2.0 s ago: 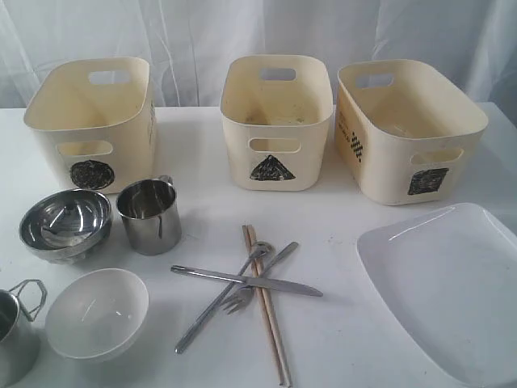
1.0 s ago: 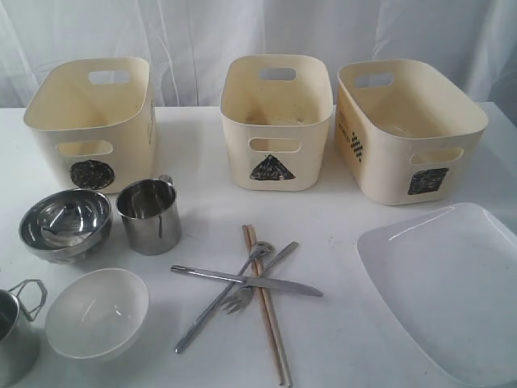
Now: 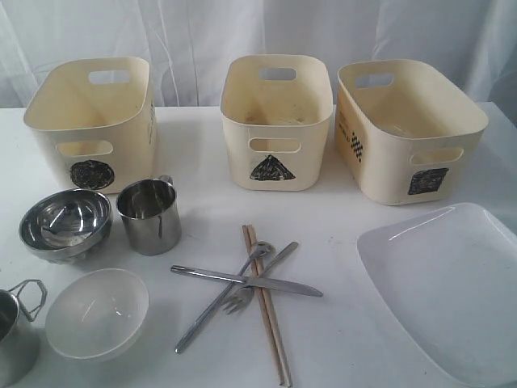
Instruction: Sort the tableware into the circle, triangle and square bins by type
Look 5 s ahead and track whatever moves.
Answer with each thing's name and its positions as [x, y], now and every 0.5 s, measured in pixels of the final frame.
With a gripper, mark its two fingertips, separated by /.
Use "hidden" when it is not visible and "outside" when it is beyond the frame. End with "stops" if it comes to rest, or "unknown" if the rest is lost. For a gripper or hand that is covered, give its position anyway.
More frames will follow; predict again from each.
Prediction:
steel bowl: [65, 226] [65, 226] [65, 226] [65, 226] [66, 226] [67, 226] [75, 226] [48, 19] [92, 36] [121, 97] [108, 130]
cream bin with circle mark: [92, 126] [92, 126] [92, 126] [92, 126] [92, 126] [92, 126] [92, 126] [92, 126] [95, 126] [112, 127] [110, 129]
robot's left gripper: outside outside [15, 218]/[18, 217] [16, 203]/[19, 202] [3, 219]/[49, 213] [23, 243]/[78, 232] [41, 223]/[59, 220] outside [60, 10]/[75, 11] [95, 74]/[108, 78] [88, 109]/[118, 117]

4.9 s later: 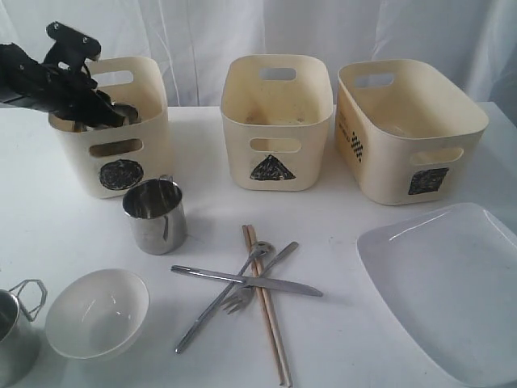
steel bowl: [106, 129] [109, 135] [94, 143] stops
steel mug with wire handle: [8, 335] [8, 335] [8, 335] [8, 332] [5, 314] [2, 297] [0, 283] hidden [79, 109] [90, 120] [90, 120]
cream bin with circle mark: [112, 127] [101, 136] [90, 138] stops
robot's left gripper: [85, 97]/[116, 106] [75, 119]/[81, 121] [29, 27]/[32, 27] outside outside outside outside outside [22, 60]/[55, 58] outside [30, 284]/[66, 273]

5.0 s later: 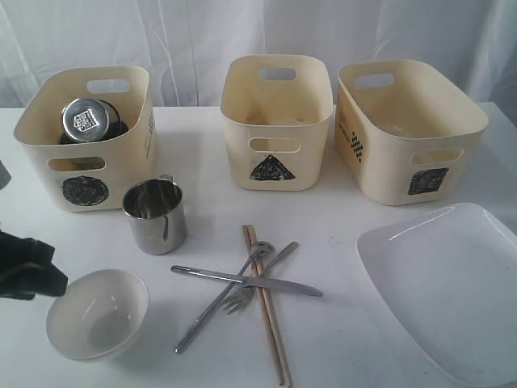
steel mug with solid handle: [155, 216] [155, 216] [155, 216] [155, 216] [155, 216] [155, 216] [155, 216] [155, 216] [155, 216] [140, 191] [56, 74]
white bowl: [97, 315] [94, 308] [44, 80] hidden [91, 100] [91, 139] [96, 138] stops
robot's left gripper: [30, 284]/[66, 273] [57, 302]/[63, 300] outside outside [49, 73]/[77, 80] outside [68, 150]/[99, 142] [105, 187]/[131, 173] [114, 212]/[139, 197] [137, 216]/[142, 212] [82, 86]/[87, 83]

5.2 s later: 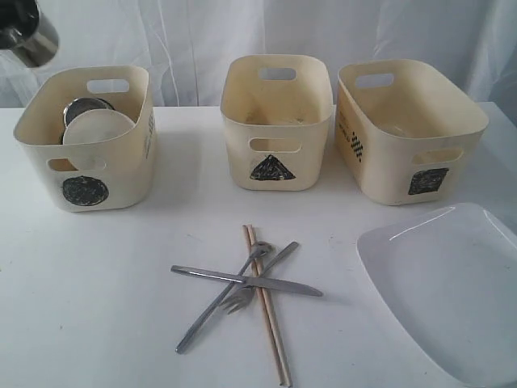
steel mug with solid handle: [28, 36] [68, 60] [117, 92] [121, 101] stops
robot's left gripper: outside [84, 40]/[90, 39] [99, 57]/[126, 49] outside outside outside outside outside outside stops

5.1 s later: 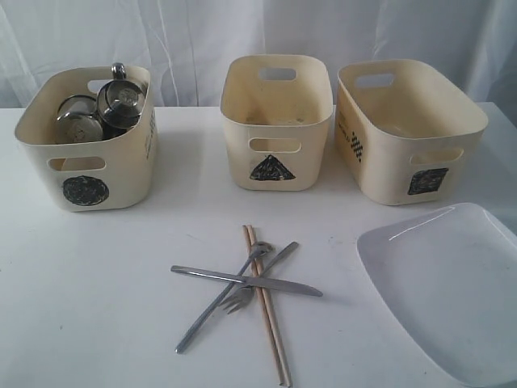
steel table knife: [247, 280] [247, 280] [247, 280] [247, 280] [247, 280] [242, 249] [237, 217] [237, 115] [248, 46] [247, 83] [274, 135]
robot's right gripper: outside [331, 40]/[331, 40] [323, 39]/[324, 38] [286, 175]/[286, 175] [274, 285]/[284, 254] [269, 296]/[280, 265] [274, 290]/[279, 277] [231, 112]/[241, 100] [243, 57]/[254, 50] [256, 90]/[267, 83] [271, 93]/[295, 83]

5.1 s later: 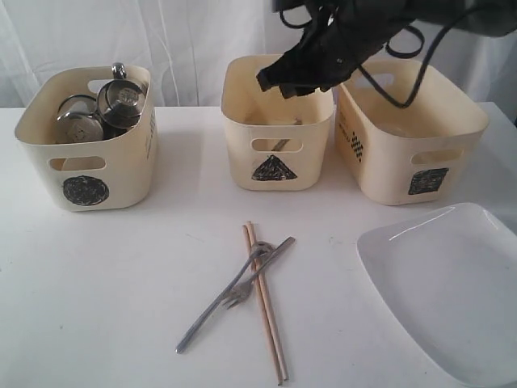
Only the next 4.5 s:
steel fork: [257, 274] [257, 274] [257, 274] [258, 275] [259, 276] [254, 251] [247, 95] [280, 93] [275, 147] hidden
long steel spoon: [225, 294] [225, 294] [225, 294] [212, 290] [200, 286] stops
wooden chopstick: [263, 306] [263, 306] [263, 306] [271, 300] [279, 295] stops
wooden chopstick: [267, 301] [267, 301] [267, 301] [275, 294] [284, 288] stops
robot's right gripper: [276, 93]/[298, 85] [245, 275]/[245, 274] [248, 246]/[277, 230] [239, 264]/[270, 261] [251, 259]/[253, 258] [242, 234]/[243, 234] [240, 82]/[241, 83] [276, 81]/[279, 82] [243, 57]/[257, 61] [240, 234]/[240, 234]

